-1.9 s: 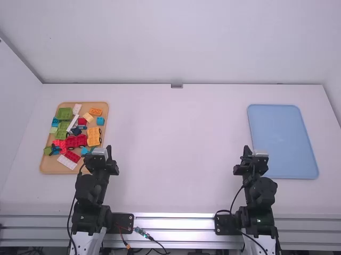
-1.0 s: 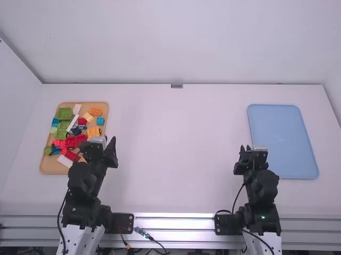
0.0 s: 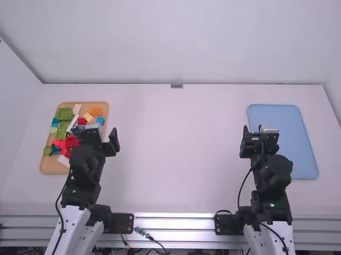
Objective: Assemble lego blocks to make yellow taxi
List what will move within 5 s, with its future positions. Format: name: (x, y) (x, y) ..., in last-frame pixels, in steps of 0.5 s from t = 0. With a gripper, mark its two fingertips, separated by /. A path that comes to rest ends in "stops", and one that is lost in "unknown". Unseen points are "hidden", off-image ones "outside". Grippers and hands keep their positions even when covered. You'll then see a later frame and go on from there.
robot's left gripper: (96, 131)/(115, 129) (92, 132)/(115, 128) (87, 129)/(112, 124) (89, 121)/(114, 117) (94, 117)/(118, 114) (89, 120)/(113, 117) (81, 133)/(102, 128) (83, 134)/(101, 131) (86, 139)/(102, 137) (88, 139)/(101, 137) (86, 140)/(99, 137)
robot's right gripper: (245, 126)/(258, 125) (240, 120)/(260, 119) (237, 101)/(265, 100) (231, 105)/(256, 103) (229, 108)/(253, 106) stops

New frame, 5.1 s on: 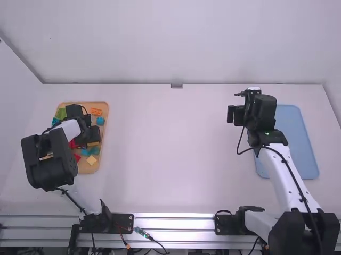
yellow wheeled car base: (94, 137) (94, 136) (94, 135) (94, 135) (94, 135) (94, 135) (94, 133) (94, 126) (135, 133) (167, 145) (174, 163)
robot's left gripper: (86, 140)/(99, 137) (88, 140)/(101, 138) (90, 139)/(98, 138) (85, 135)/(100, 132) (86, 138)/(102, 135) (87, 141)/(100, 137) (88, 139)/(98, 136) (88, 133)/(98, 129) (126, 123)/(137, 126) (164, 141)/(169, 151) (168, 159)/(169, 170)

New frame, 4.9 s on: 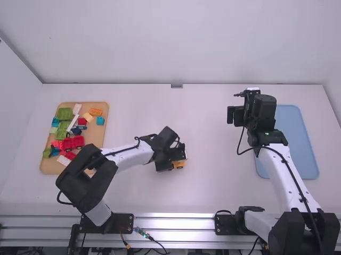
robot's left gripper: (168, 156)/(170, 167) (169, 161)/(170, 173) (167, 157)/(169, 178) (140, 111)/(154, 129) (77, 123)/(98, 114) (70, 150)/(88, 135) (77, 162)/(93, 147) (82, 165)/(94, 154) (84, 164)/(94, 154) (87, 165)/(94, 158) (89, 165)/(93, 161)
robot's right gripper: (229, 107)/(253, 105) (228, 109)/(253, 106) (228, 109)/(253, 106) (228, 109)/(253, 107) (228, 109)/(253, 106) (225, 108)/(249, 105) (220, 109)/(244, 104) stops

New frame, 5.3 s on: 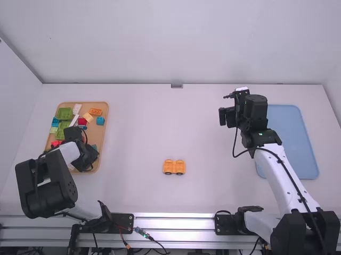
robot's left gripper: (89, 164)/(92, 160) (87, 157)/(90, 153) (119, 148)/(121, 143) (136, 158)/(137, 153) (142, 166)/(142, 161) (146, 169)/(147, 164) (146, 172)/(147, 161) (146, 174)/(153, 154) (149, 142)/(167, 143) (151, 139)/(151, 159) (153, 143)/(148, 165)
robot's right gripper: (220, 109)/(244, 103) (220, 109)/(244, 103) (220, 109)/(244, 104) (220, 109)/(244, 104) (220, 109)/(244, 104) (220, 109)/(244, 104) (220, 109)/(244, 104) (220, 109)/(244, 104) (220, 108)/(244, 105) (211, 118)/(232, 109) (193, 140)/(203, 122)

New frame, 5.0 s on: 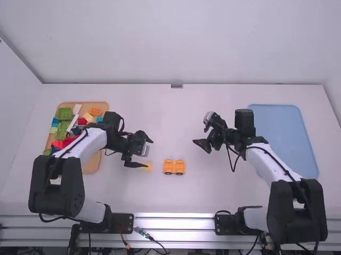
pale yellow square brick: (147, 167) (147, 167) (147, 167) (147, 167) (147, 167) (146, 166) (147, 165) (151, 160) (166, 160) stops
robot's left gripper: (153, 143)/(148, 165) (153, 151)/(151, 173) (149, 152)/(149, 173) (150, 158)/(149, 177) (150, 159)/(150, 171) (149, 163)/(149, 170) (150, 163)/(150, 167) (154, 158)/(153, 163) (168, 157)/(168, 162) stops
robot's right gripper: (193, 140)/(203, 122) (184, 167)/(186, 145) (178, 176)/(182, 155) (177, 177)/(181, 156) (176, 177)/(179, 157) (176, 176)/(179, 156) (176, 175)/(180, 156) (174, 174)/(176, 158) (173, 169)/(174, 160) (174, 174)/(176, 157) (174, 174)/(176, 158)

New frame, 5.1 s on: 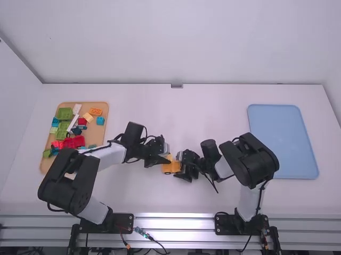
robot's left gripper: (170, 156)/(170, 160) (168, 157)/(169, 162) (168, 157)/(168, 161) (168, 158)/(168, 163) (169, 157)/(169, 162) (169, 159)/(169, 163) (170, 158)/(170, 163) (171, 158)/(170, 163) (170, 159)/(170, 164) (172, 155)/(171, 167) (173, 158)/(173, 158)

